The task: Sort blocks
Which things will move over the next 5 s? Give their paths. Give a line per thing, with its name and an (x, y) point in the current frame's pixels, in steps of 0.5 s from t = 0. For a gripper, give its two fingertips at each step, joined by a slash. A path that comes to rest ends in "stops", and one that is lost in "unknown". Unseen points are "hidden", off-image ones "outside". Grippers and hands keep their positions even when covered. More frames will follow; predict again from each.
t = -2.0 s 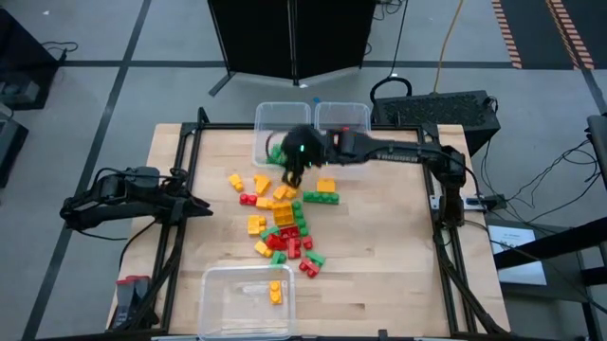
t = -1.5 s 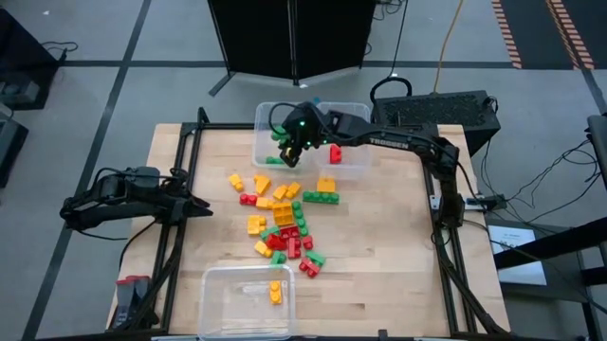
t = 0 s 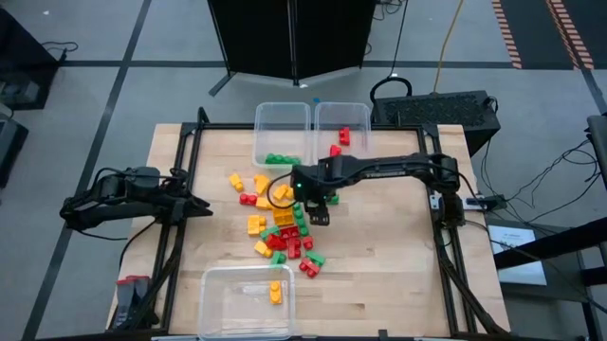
long green block: (321, 197) (321, 200) (322, 204) (325, 217) (328, 226) (325, 225) (316, 217) (304, 190) (288, 138) (284, 139) (279, 139)
robot's right gripper: (311, 213)/(311, 198) (304, 206)/(305, 191) (308, 204)/(311, 190) (314, 222)/(317, 208) (322, 233)/(327, 218) (332, 234)/(337, 221) (331, 230)/(334, 224) (308, 205)/(312, 199) (287, 149)/(291, 145) (280, 142)/(284, 136) (277, 155)/(282, 142)

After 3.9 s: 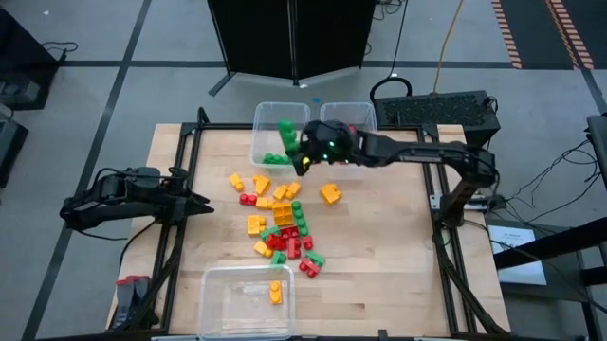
long green block: (289, 138) (285, 139) (280, 139) stops
robot's right gripper: (287, 151)/(291, 147) (281, 142)/(285, 137) (276, 146)/(284, 133) (291, 207)/(291, 192) (287, 216)/(287, 202) (286, 209)/(286, 196) (287, 219)/(285, 208) (267, 213)/(270, 202) (266, 216)/(272, 205) (267, 221)/(276, 205) (268, 211)/(280, 195)

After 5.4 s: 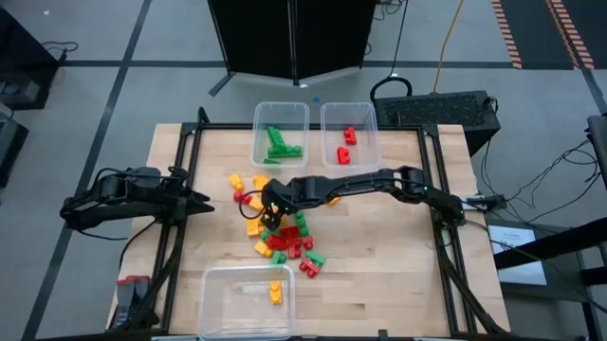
square yellow block: (277, 215) (275, 214) (275, 214) (264, 213) (245, 228) (235, 259) (241, 280) (247, 302) (247, 312) stops
robot's right gripper: (266, 215)/(279, 200) (271, 216)/(282, 203) (273, 212)/(279, 206) (262, 209)/(267, 201) (246, 229)/(245, 218) (239, 264)/(236, 252) (243, 292)/(240, 277) (247, 291)/(245, 272) (317, 208)/(325, 194) (334, 212)/(346, 206) (318, 218)/(329, 210)

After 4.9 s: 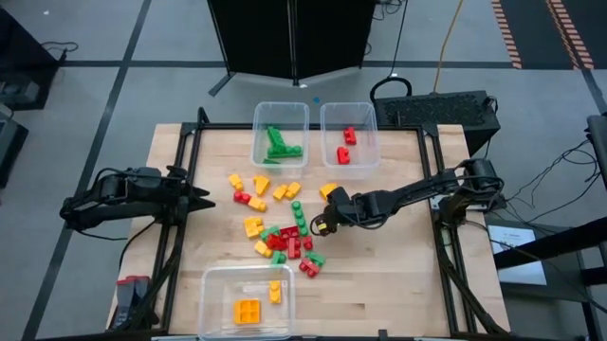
large yellow block: (330, 192) (330, 192) (329, 192) (325, 191) (322, 188) (318, 185) (317, 184) (317, 184) (314, 198) (335, 219) (350, 230)
robot's right gripper: (322, 218)/(332, 211) (329, 210)/(346, 200) (324, 203)/(341, 194) (323, 201)/(340, 195) (323, 200)/(330, 197) (321, 213)/(321, 213) (311, 196)/(315, 194) (316, 185)/(316, 185) (312, 200)/(312, 200) (348, 230)/(348, 230) (345, 240)/(348, 237)

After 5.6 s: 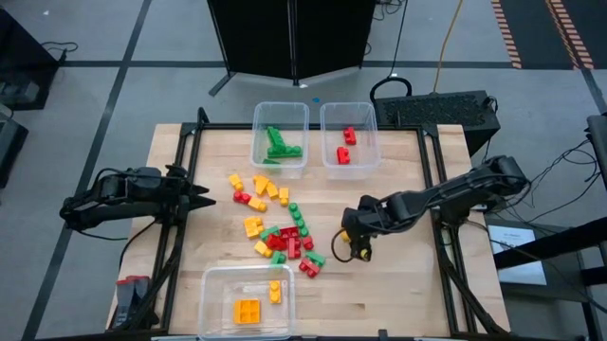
large yellow block: (350, 233) (350, 232) (350, 232) (350, 232) (317, 225) (285, 228) (261, 265) (260, 283) (265, 303) stops
robot's right gripper: (349, 243)/(353, 224) (353, 242)/(354, 220) (354, 238)/(353, 217) (353, 237)/(353, 220) (334, 234)/(336, 217) (275, 235)/(278, 214) (256, 285)/(253, 261) (258, 300)/(256, 274) (259, 291)/(257, 263) (312, 245)/(312, 222) (310, 255)/(307, 234)

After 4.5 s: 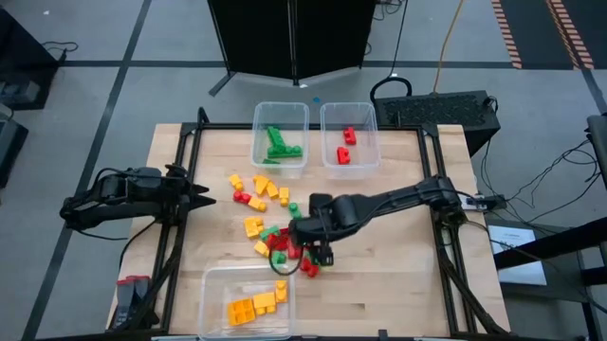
long green block: (299, 220) (299, 220) (299, 220) (297, 216) (297, 205) (298, 196) (298, 196) (298, 196) (298, 196) hidden (298, 196)
small yellow block: (284, 196) (284, 196) (284, 196) (283, 194) (279, 189) stops
robot's right gripper: (312, 245)/(312, 222) (310, 255)/(307, 234) (307, 251)/(304, 231) (306, 244)/(305, 236) (302, 242)/(302, 240) (311, 204)/(311, 203) (312, 231)/(307, 217) (315, 232)/(304, 219) (317, 227)/(312, 220) (303, 225)/(299, 216) (317, 156)/(316, 147)

